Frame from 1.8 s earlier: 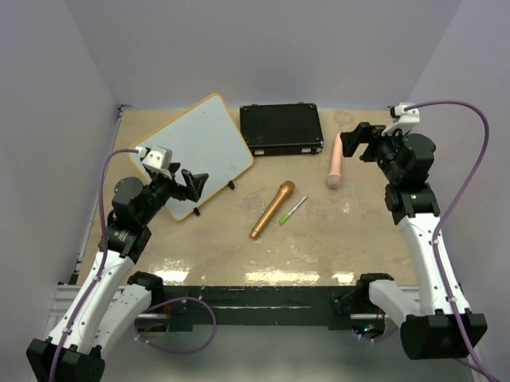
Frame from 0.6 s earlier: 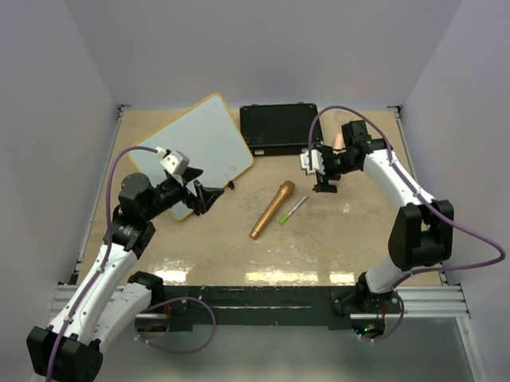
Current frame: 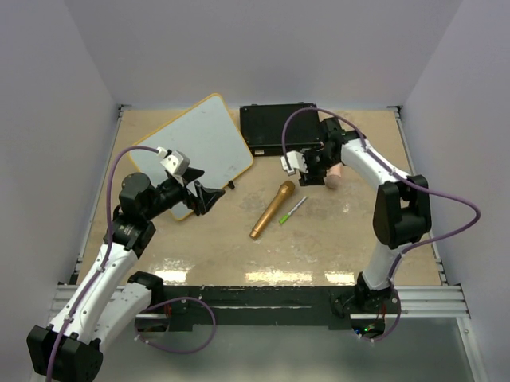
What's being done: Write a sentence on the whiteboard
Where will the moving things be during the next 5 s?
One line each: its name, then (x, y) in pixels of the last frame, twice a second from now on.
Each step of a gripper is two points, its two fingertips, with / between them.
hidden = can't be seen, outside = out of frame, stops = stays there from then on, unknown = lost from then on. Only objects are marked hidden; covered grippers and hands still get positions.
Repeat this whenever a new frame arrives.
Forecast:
white marker pen: (296, 208) (296, 208) (296, 208) (296, 208) (294, 208) (291, 206) (291, 206) (282, 207) (274, 205) (271, 201) (272, 198)
green marker cap: (284, 220) (284, 220) (284, 220) (284, 220) (282, 217) (277, 210) (277, 210) (265, 212) (255, 214) (252, 212) (254, 210)
robot's left gripper: (204, 172)/(224, 190) (205, 173)/(225, 191) (206, 173)/(225, 191) (210, 174)/(228, 193) (236, 205)/(248, 211) (267, 212)/(279, 217) (275, 213)/(277, 214) (261, 215)/(263, 217) (252, 217)/(253, 220) (252, 213)/(254, 216) (253, 210)/(254, 213)
robot's right gripper: (305, 185)/(300, 168) (297, 205)/(292, 196) (298, 208)/(295, 203) (300, 210)/(299, 208) (299, 209)/(298, 206) (292, 208)/(291, 206) (292, 210)/(291, 207) (299, 209)/(291, 179) (291, 216)/(281, 185) (283, 213)/(276, 185) (281, 208)/(274, 183)

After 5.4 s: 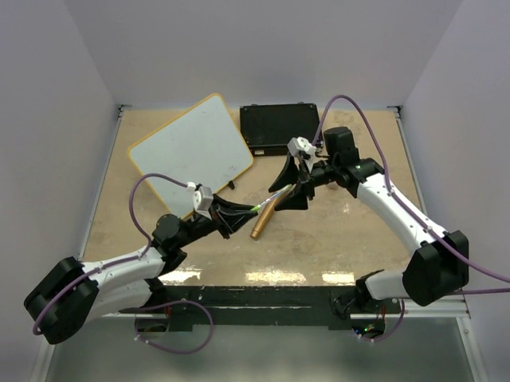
white marker pen: (273, 197) (273, 197) (273, 197) (273, 199) (274, 200) (274, 201) (270, 203) (288, 189) (302, 177) (309, 170) (312, 168)
green marker cap: (256, 208) (257, 208) (258, 207) (259, 208) (260, 208) (260, 209) (251, 212) (243, 208) hidden hidden hidden
robot's left gripper: (255, 208)/(257, 211) (257, 207)/(259, 210) (258, 206)/(259, 209) (258, 208)/(260, 211) (260, 209)/(261, 212) (259, 209)/(260, 212) (250, 211)/(252, 215) (238, 205)/(240, 208) (254, 185)/(257, 186) (270, 168)/(273, 169) (272, 165)/(274, 166)
robot's right gripper: (275, 207)/(269, 190) (272, 205)/(269, 194) (270, 210)/(267, 201) (270, 210)/(267, 200) (270, 208)/(268, 201) (270, 207)/(269, 205) (269, 207)/(268, 204) (288, 192)/(288, 189) (307, 173)/(308, 171) (310, 170)/(311, 168) (313, 169)/(314, 167)

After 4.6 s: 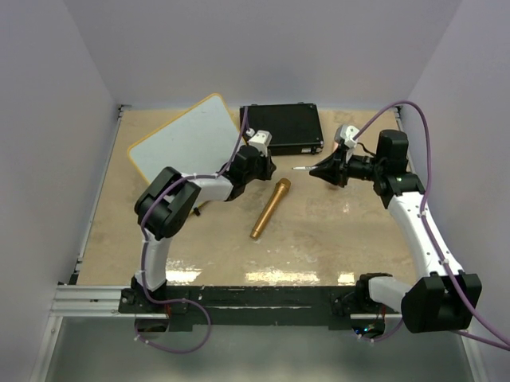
white marker pen: (311, 168) (313, 167) (314, 169) (312, 177) (307, 187) stops
robot's left gripper: (272, 165)/(275, 166) (271, 166)/(274, 166) (266, 158)/(274, 159) (259, 172)/(272, 193) (283, 165)/(291, 194) (299, 178)/(302, 197) (302, 187)/(302, 188) stops
robot's right gripper: (311, 170)/(312, 168) (314, 169)/(314, 167) (314, 170)/(315, 168) (312, 180)/(313, 178) (307, 190)/(307, 188) (307, 191)/(307, 188) (307, 190)/(307, 188) (306, 196)/(308, 182) (306, 194)/(307, 182) (306, 190)/(307, 183) (305, 189)/(306, 184)

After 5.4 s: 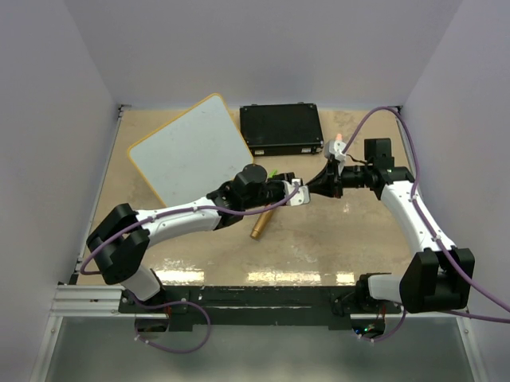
white marker pen: (306, 187) (305, 188) (305, 188) (304, 188) (304, 189) (303, 189) (303, 189) (303, 189) (303, 189) (304, 189) (311, 176)
yellow-framed whiteboard: (193, 156) (193, 156) (193, 156) (193, 156) (193, 156) (193, 156) (193, 156) (195, 158) (189, 143) (197, 131) (230, 141)
robot's left gripper: (298, 179)/(301, 191) (238, 153)/(259, 179) (141, 147)/(171, 146) (125, 165)/(153, 158) (131, 157)/(154, 152) (137, 158)/(155, 155) (148, 157)/(158, 156) (156, 154)/(156, 154) (149, 141)/(150, 142) (155, 134)/(156, 135) (183, 140)/(183, 140)
robot's right gripper: (305, 188)/(306, 186) (306, 189)/(306, 186) (306, 188)/(307, 185) (306, 187)/(306, 185) (304, 188)/(304, 186) (303, 190)/(303, 187) (303, 190)/(303, 188) (303, 190)/(303, 188) (303, 190)/(303, 188) (304, 188)/(304, 186) (313, 176)/(313, 173)

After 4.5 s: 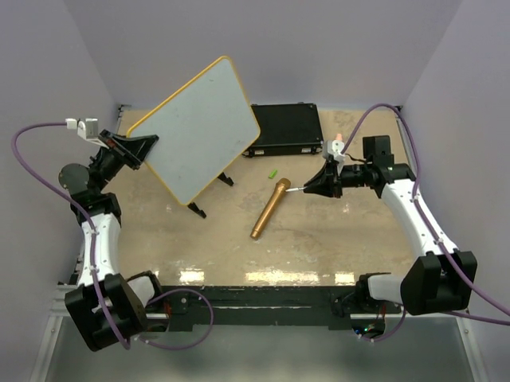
white marker pen: (304, 189) (311, 176) (315, 181) (310, 187) (304, 193) (301, 199) (301, 205) (300, 208) (300, 210) (303, 211) (305, 210)
yellow-framed whiteboard: (198, 131) (230, 142) (261, 157) (272, 174) (284, 192) (289, 202) (288, 205) stops
robot's left gripper: (155, 134)/(156, 135) (183, 140)/(184, 140) (215, 152)/(215, 153) (249, 177)/(250, 178) (255, 191)/(256, 192) (253, 199)/(253, 199) (252, 201)/(253, 201) stops
robot's right gripper: (304, 188)/(304, 186) (313, 176)/(313, 173) (319, 182)/(319, 179) (308, 180)/(308, 177) (305, 191)/(305, 188) (305, 201)/(305, 198) (304, 205)/(304, 202) (303, 208)/(303, 205) (303, 210)/(303, 207) (304, 211)/(303, 208) (309, 212)/(309, 209)

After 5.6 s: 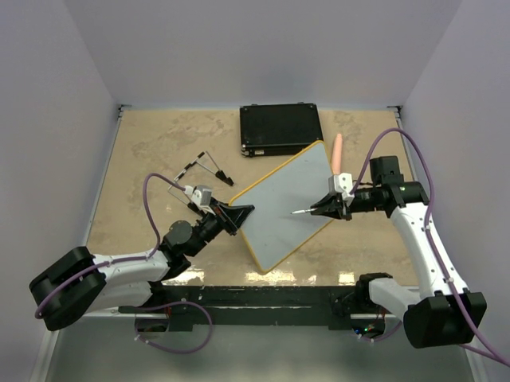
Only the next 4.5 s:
white marker pen: (309, 210) (310, 205) (307, 207) (301, 210) (297, 212) (295, 216) (292, 219) stops
robot's right gripper: (312, 210)/(311, 208) (312, 206)/(312, 203) (309, 207)/(309, 204) (303, 211)/(303, 208) (299, 211)/(299, 208) (292, 219)/(291, 216) stops

